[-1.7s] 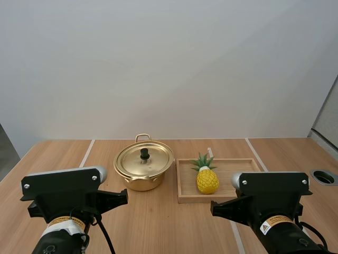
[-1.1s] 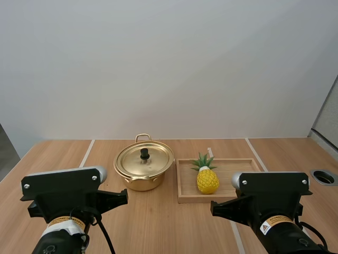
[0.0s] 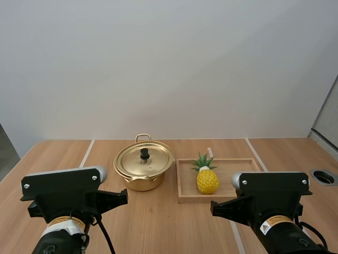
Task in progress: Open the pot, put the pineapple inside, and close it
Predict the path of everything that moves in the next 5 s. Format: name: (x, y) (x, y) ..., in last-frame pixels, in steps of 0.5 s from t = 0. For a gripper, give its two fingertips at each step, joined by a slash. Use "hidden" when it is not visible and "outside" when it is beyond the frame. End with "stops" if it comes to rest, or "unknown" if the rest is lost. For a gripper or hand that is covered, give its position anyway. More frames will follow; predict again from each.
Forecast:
robot's left gripper: (92, 180)/(92, 180) (92, 180)/(92, 180) (92, 180)/(92, 180) (92, 180)/(92, 180) (92, 180)/(92, 180) (92, 180)/(92, 180) (88, 138)/(88, 138) (64, 65)/(64, 65) outside outside outside
robot's right gripper: (241, 191)/(241, 191) (241, 191)/(241, 191) (241, 191)/(241, 191) (241, 191)/(241, 191) (241, 191)/(241, 191) (241, 190)/(241, 190) (250, 146)/(250, 146) (265, 88)/(265, 88) outside outside (274, 12)/(274, 12)

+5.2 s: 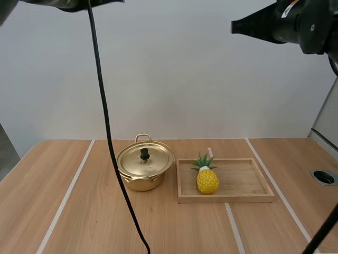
robot's left gripper: outside (111, 34)/(111, 34) (128, 73)/(128, 73) (131, 82)/(131, 82) (117, 82)/(141, 87) (122, 113)/(145, 119) (129, 137)/(149, 141) (137, 147)/(156, 151) (139, 151)/(158, 156) (138, 152)/(157, 157) (143, 152)/(150, 154)
robot's right gripper: (267, 23)/(267, 23) (259, 41)/(259, 41) (258, 44)/(258, 44) (258, 45)/(258, 45) (258, 50)/(258, 50) (257, 63)/(257, 63) (258, 68)/(258, 68) (258, 68)/(258, 68) (258, 71)/(258, 71) stops

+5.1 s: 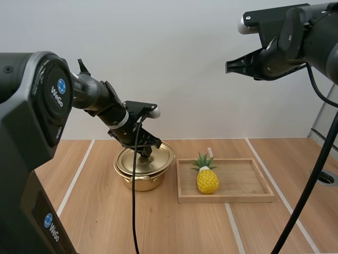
gold pot lid with black knob: (146, 158) (132, 125) (125, 88) (120, 69) hidden hidden hidden hidden hidden hidden hidden
robot's left gripper: (143, 152)/(150, 154) (135, 118)/(143, 121) (126, 82)/(135, 84) (112, 43)/(123, 46) outside outside stops
robot's right gripper: (258, 73)/(258, 73) (258, 73)/(258, 73) (256, 73)/(256, 73) (245, 80)/(245, 80) (235, 85)/(235, 85) (219, 94)/(219, 94) (218, 108)/(223, 107) (207, 114)/(235, 111) (201, 144)/(226, 143) (201, 163)/(223, 161) (197, 171)/(218, 170)

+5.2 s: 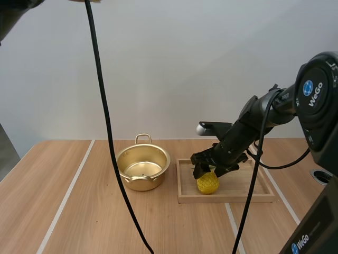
yellow toy pineapple: (206, 176) (208, 175) (209, 173) (209, 130) (210, 95) (194, 83) (167, 97) (154, 117) (147, 134) (142, 150) (143, 155)
robot's right gripper: (196, 176)/(216, 175) (196, 184)/(216, 182) (198, 182)/(216, 180) (198, 140)/(216, 139) (198, 100)/(219, 97) (186, 89)/(207, 84) (155, 109)/(174, 103) (137, 133)/(155, 125) (133, 151)/(150, 142) (135, 162)/(150, 154) (137, 170)/(153, 161)

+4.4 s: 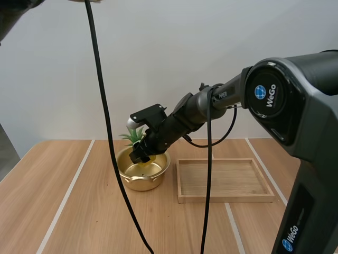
yellow toy pineapple: (142, 149) (142, 154) (143, 159) (143, 162) (143, 164) (143, 166) stops
robot's right gripper: (134, 160)/(150, 152) (137, 170)/(153, 161) (140, 174)/(155, 165) (140, 176)/(155, 166) (138, 175)/(155, 165) (135, 170)/(153, 161) (130, 142)/(149, 133) (154, 109)/(174, 99) (203, 76)/(229, 70) (234, 55)/(264, 54) (229, 64)/(260, 63)

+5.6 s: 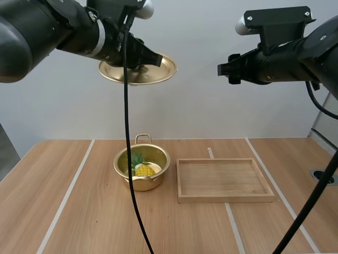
gold pot lid with black knob: (138, 68) (137, 111) (138, 135) (140, 147) (142, 153) (143, 156) stops
robot's left gripper: (136, 56)/(147, 59) (139, 106)/(148, 109) (141, 126)/(149, 128) (142, 140)/(150, 142) (142, 148)/(149, 151) (143, 149)/(150, 152) (144, 153)/(151, 156) (142, 154)/(149, 157) (137, 152)/(155, 159) (135, 121)/(156, 129) (107, 51)/(133, 60)
robot's right gripper: (227, 71)/(257, 70) (227, 72)/(257, 70) (226, 75)/(255, 72) (225, 75)/(255, 73) (225, 75)/(255, 73) (225, 75)/(255, 73) (224, 76)/(254, 74) (224, 76)/(254, 74) (224, 77)/(254, 74) (225, 76)/(254, 74) (244, 53)/(248, 53)

